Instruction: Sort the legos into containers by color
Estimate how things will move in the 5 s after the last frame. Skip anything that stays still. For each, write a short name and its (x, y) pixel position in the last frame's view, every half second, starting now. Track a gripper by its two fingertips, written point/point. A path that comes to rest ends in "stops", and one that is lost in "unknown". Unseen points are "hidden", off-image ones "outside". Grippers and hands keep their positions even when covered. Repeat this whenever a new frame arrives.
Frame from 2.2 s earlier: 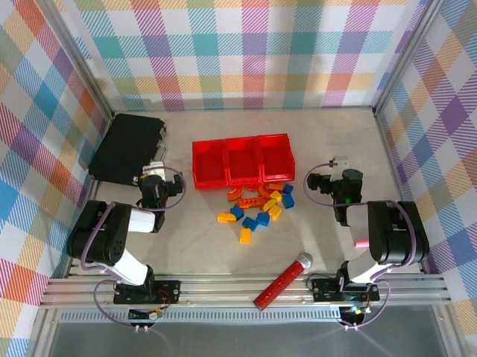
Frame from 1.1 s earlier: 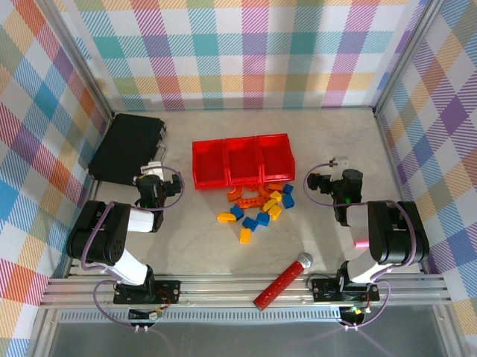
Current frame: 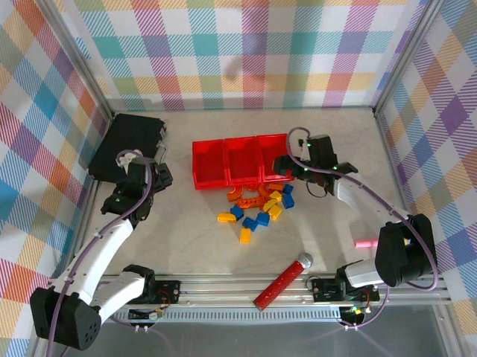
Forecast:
blue lego brick: (288, 201) (288, 201) (288, 201) (288, 201) (288, 201) (288, 201) (288, 201) (288, 201) hidden hidden (272, 159)
robot's left gripper: (133, 181)/(160, 170) (143, 194)/(171, 184) (151, 196)/(177, 186) (154, 195)/(180, 186) (155, 197)/(180, 188) (154, 197)/(180, 187) (155, 196)/(180, 186) (155, 197)/(180, 188) (156, 197)/(180, 188) (158, 196)/(182, 186) (157, 201)/(181, 189)
robot's right gripper: (278, 166)/(301, 169) (281, 193)/(304, 194) (284, 202)/(303, 201) (283, 202)/(300, 198) (285, 205)/(300, 201) (285, 206)/(298, 203) (285, 203)/(293, 201) (284, 203)/(293, 200) (287, 201)/(295, 199) (278, 160)/(285, 159) (269, 159)/(276, 158)

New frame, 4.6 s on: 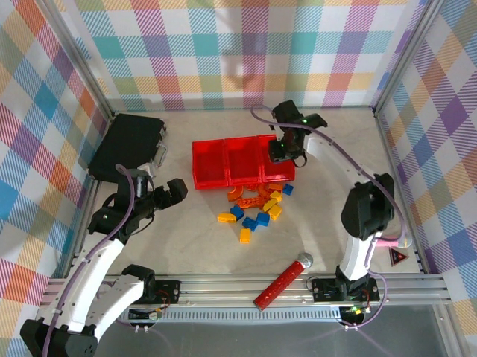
robot's left gripper: (158, 196)/(182, 186) (157, 201)/(181, 190) (160, 204)/(183, 193) (159, 203)/(182, 192) (161, 202)/(184, 192) (162, 202)/(184, 192) (159, 203)/(182, 194) (158, 206)/(181, 196) stops
robot's right gripper: (275, 158)/(282, 156) (269, 160)/(276, 158) (267, 162)/(276, 160) (266, 158)/(278, 156) (268, 189)/(283, 186) (256, 214)/(269, 207) (252, 218)/(264, 210) (251, 218)/(263, 210) (255, 221)/(268, 213) (256, 213)/(269, 205) (247, 215)/(260, 207)

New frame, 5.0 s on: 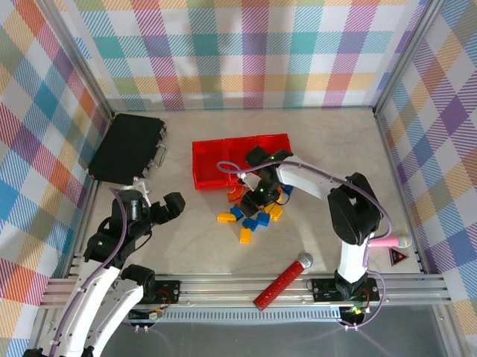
yellow lego brick: (276, 213) (276, 213) (281, 213) (287, 213) stops
robot's right gripper: (247, 215)/(260, 207) (249, 221)/(262, 213) (258, 225)/(270, 217) (261, 225)/(273, 218) (262, 229)/(271, 222) (264, 225)/(270, 221) (264, 218)/(270, 214) (269, 154)/(277, 152) (269, 149)/(276, 148) (271, 153)/(278, 151) (267, 156)/(278, 154)

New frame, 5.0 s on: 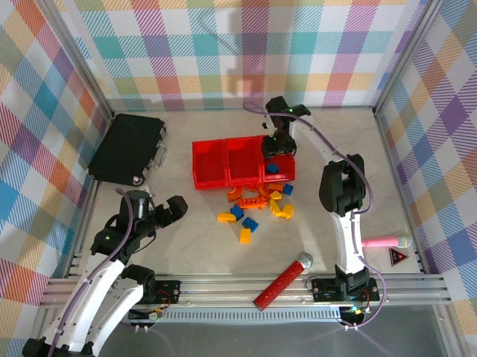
yellow lego brick: (288, 211) (288, 211) (288, 211) (288, 211) (287, 211) (287, 212) (288, 212) (285, 207) (269, 180) (255, 159) (249, 161)
robot's left gripper: (162, 216)/(183, 204) (178, 227)/(202, 215) (193, 219)/(219, 212) (195, 218)/(222, 213) (191, 217)/(218, 213) (184, 216)/(212, 211) (184, 215)/(212, 211) (184, 215)/(211, 211) (180, 213)/(208, 208) (176, 215)/(204, 210) (173, 215)/(202, 210)
robot's right gripper: (267, 156)/(278, 154) (273, 162)/(287, 160) (288, 195)/(304, 194) (293, 203)/(310, 209) (286, 203)/(304, 210) (282, 208)/(300, 214) (283, 207)/(296, 211) (287, 209)/(295, 211) (272, 168)/(280, 170) (250, 154)/(257, 154) (235, 160)/(242, 158)

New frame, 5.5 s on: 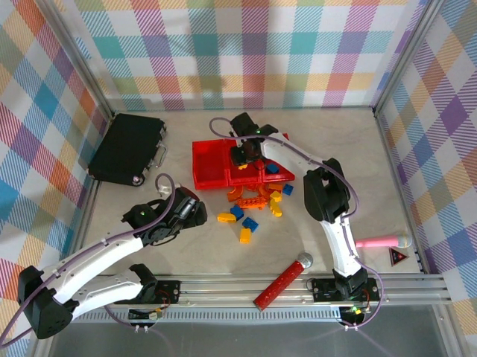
robot's left gripper: (170, 217)/(199, 211) (169, 218)/(197, 212) (168, 218)/(197, 211) (173, 223)/(200, 215) (178, 222)/(205, 214) (178, 222)/(205, 214) (175, 223)/(201, 214) (174, 224)/(200, 214) (173, 221)/(199, 212) (182, 213)/(208, 206) (182, 211)/(209, 205)
robot's right gripper: (237, 161)/(244, 158) (236, 163)/(246, 160) (237, 161)/(247, 158) (248, 153)/(261, 150) (270, 192)/(287, 189) (268, 209)/(284, 205) (270, 214)/(282, 210) (274, 212)/(280, 209) (271, 197)/(276, 195) (247, 155)/(252, 153) (241, 159)/(246, 157)

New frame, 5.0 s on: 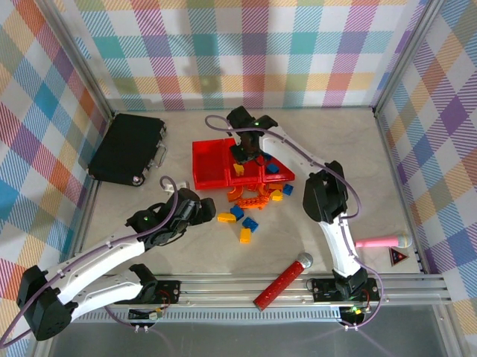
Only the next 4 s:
robot's right gripper: (241, 159)/(246, 157) (242, 166)/(248, 162) (242, 160)/(250, 156) (253, 156)/(265, 152) (271, 183)/(286, 180) (267, 191)/(281, 187) (269, 193)/(282, 189) (269, 194)/(282, 190) (270, 197)/(283, 194)

